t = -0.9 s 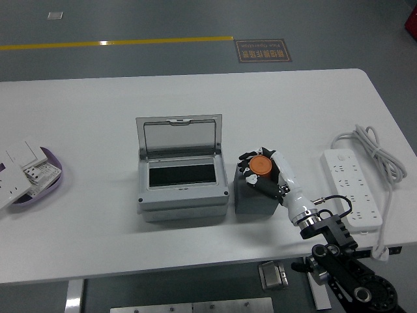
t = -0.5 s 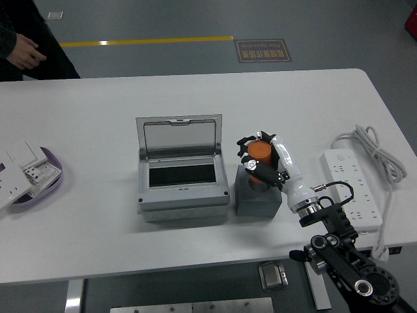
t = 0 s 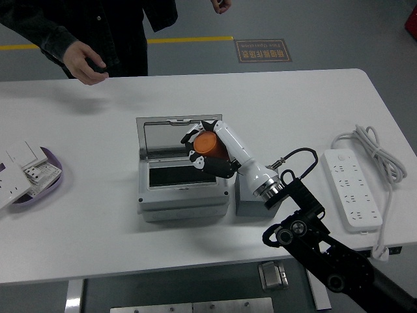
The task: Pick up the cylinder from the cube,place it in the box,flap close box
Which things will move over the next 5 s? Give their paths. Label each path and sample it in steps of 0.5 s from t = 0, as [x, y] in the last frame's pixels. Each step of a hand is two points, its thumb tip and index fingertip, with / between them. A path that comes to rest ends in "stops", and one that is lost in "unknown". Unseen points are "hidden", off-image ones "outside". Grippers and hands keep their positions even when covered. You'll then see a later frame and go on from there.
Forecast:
orange cylinder: [212, 148] [201, 156] [194, 166] [178, 175] [167, 177] stops
grey box with transparent flap: [182, 169] [182, 169] [182, 169] [182, 169] [182, 170] [181, 172] [180, 172] [180, 172] [180, 174] [181, 180] [181, 183]
white and black robot hand: [194, 162]/[191, 135] [185, 171]/[180, 145] [178, 177]/[169, 154] [167, 184]/[160, 156] [167, 154]/[166, 119] [174, 145]/[174, 110] [179, 147]/[177, 113] [182, 133]/[182, 100] [180, 147]/[178, 116] [184, 162]/[180, 130] [188, 173]/[185, 141]
human hand on the left: [105, 66]/[108, 76] [138, 102]/[126, 125] [158, 126]/[138, 155] [158, 130]/[139, 155] [157, 129]/[139, 155] [156, 132]/[137, 157] [154, 135]/[136, 158] [146, 138]/[137, 156] [143, 141]/[136, 157] [145, 141]/[136, 160] [146, 140]/[133, 163]
human hand on the right: [217, 10]/[221, 12] [207, 80]/[224, 95] [201, 124]/[225, 148] [202, 127]/[224, 152] [203, 126]/[223, 153] [203, 129]/[223, 151] [205, 133]/[223, 149] [210, 130]/[222, 152] [208, 131]/[221, 149] [208, 133]/[221, 152] [208, 135]/[226, 156]

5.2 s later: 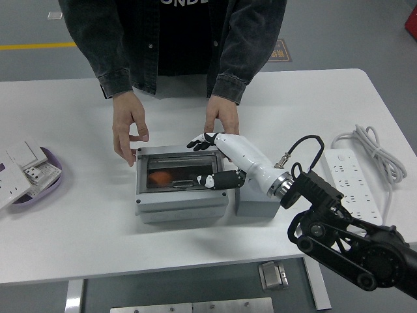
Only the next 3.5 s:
white and black robot hand: [190, 177]/[187, 146] [211, 149]/[211, 120] [254, 116]/[257, 93] [305, 104]/[311, 89] [312, 112]/[319, 97] [308, 115]/[316, 100] [321, 107]/[330, 92] [322, 104]/[330, 91]
human hand on the left: [145, 140]/[132, 164] [72, 79]/[59, 100] outside outside outside outside outside outside
human hand on the right: [208, 136]/[229, 156] [165, 97]/[179, 107] outside outside outside outside outside outside

